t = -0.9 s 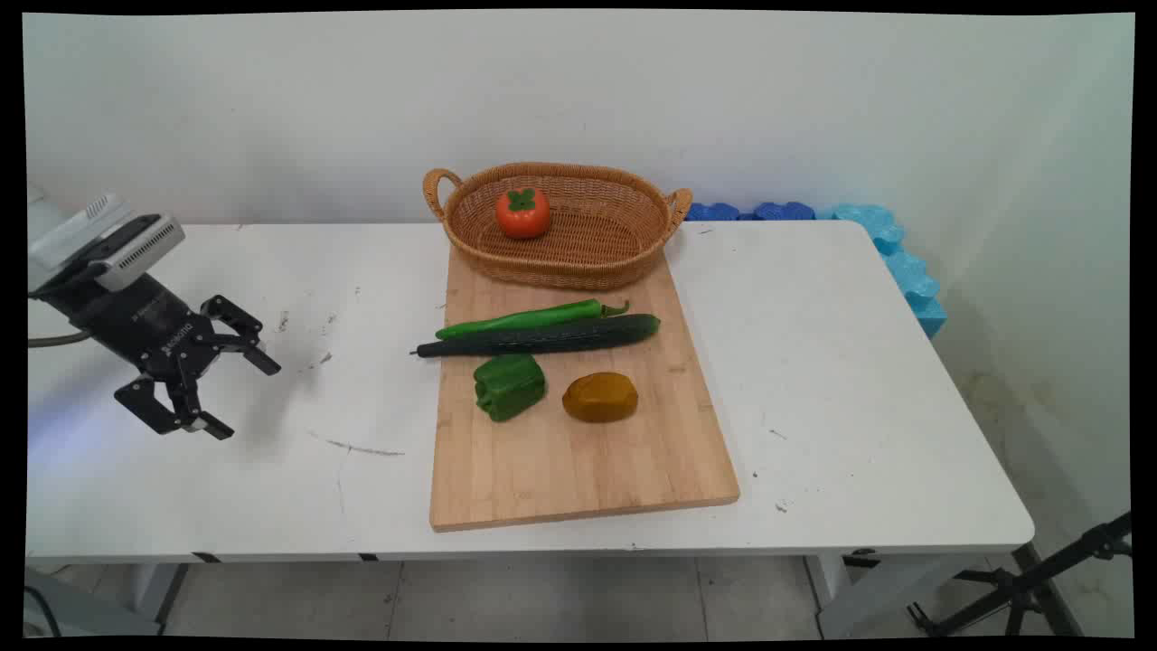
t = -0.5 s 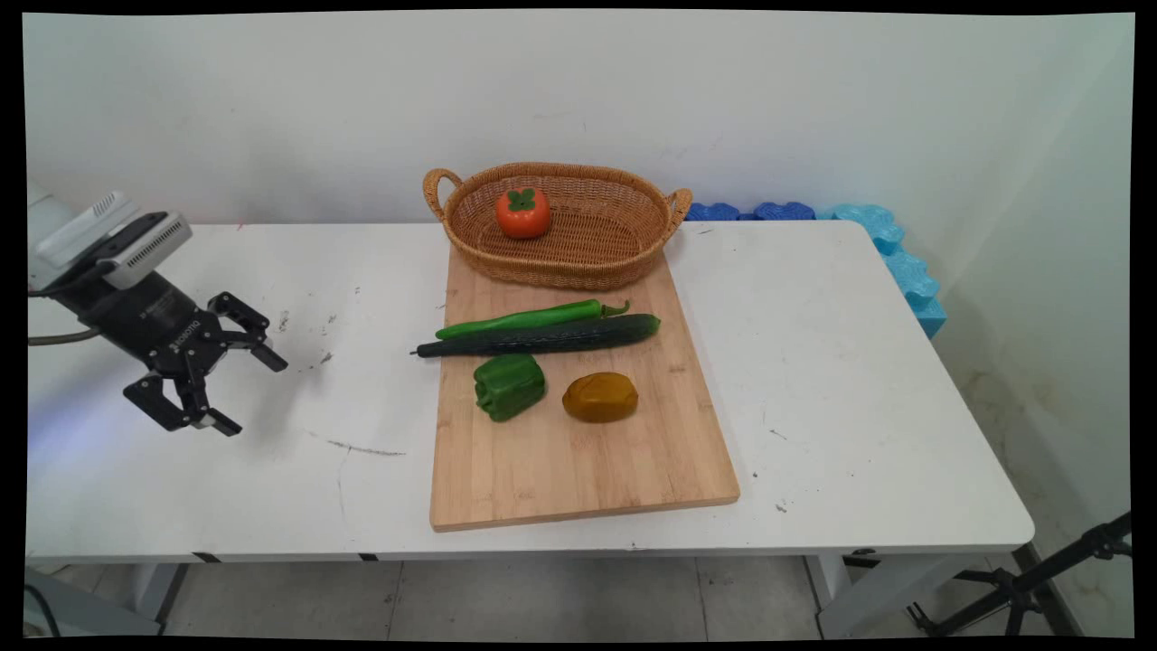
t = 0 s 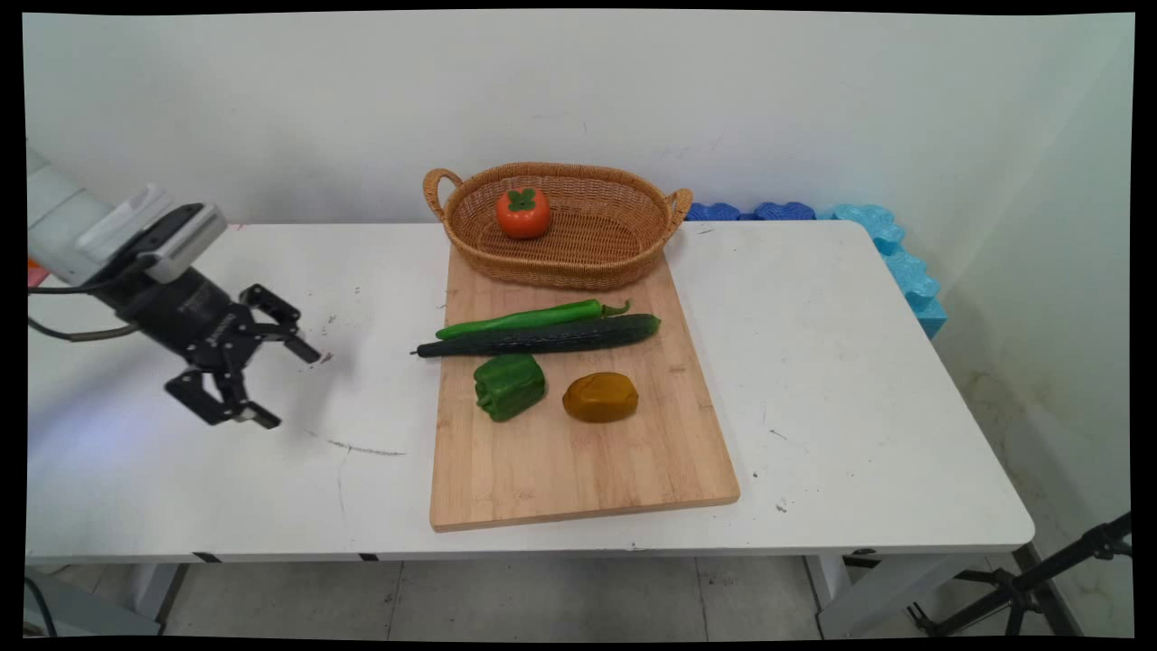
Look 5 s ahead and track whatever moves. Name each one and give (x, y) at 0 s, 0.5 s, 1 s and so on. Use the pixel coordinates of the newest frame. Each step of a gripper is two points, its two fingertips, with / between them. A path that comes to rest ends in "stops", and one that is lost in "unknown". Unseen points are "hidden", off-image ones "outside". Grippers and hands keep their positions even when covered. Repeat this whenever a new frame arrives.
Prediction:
brown kiwi fruit: (600, 398) (600, 398) (600, 398) (600, 398) (600, 398) (600, 398) (602, 399) (605, 397) (613, 383) (614, 335) (604, 289)
black two-finger gripper: (320, 360)/(277, 425) (383, 348)/(355, 413) (468, 338)/(452, 401) (528, 339)/(532, 404) (571, 348)/(582, 414) (596, 361)/(606, 425) (602, 374)/(612, 420) (607, 375)/(616, 415) (615, 362)/(624, 400) (619, 317)/(627, 353) (611, 269)/(616, 298)

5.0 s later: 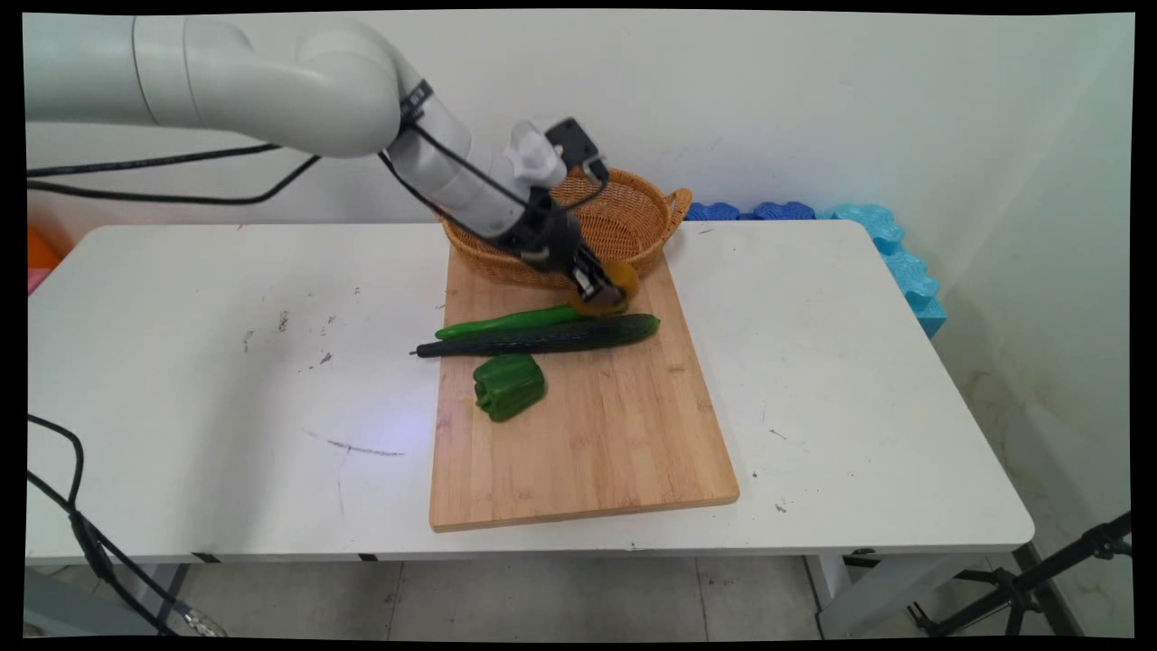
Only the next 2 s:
brown kiwi fruit: (604, 289) (593, 238) (594, 219) (600, 217) (607, 215)
black two-finger gripper: (611, 269)/(616, 298) (604, 223)/(608, 249) (605, 208)/(609, 233) stops

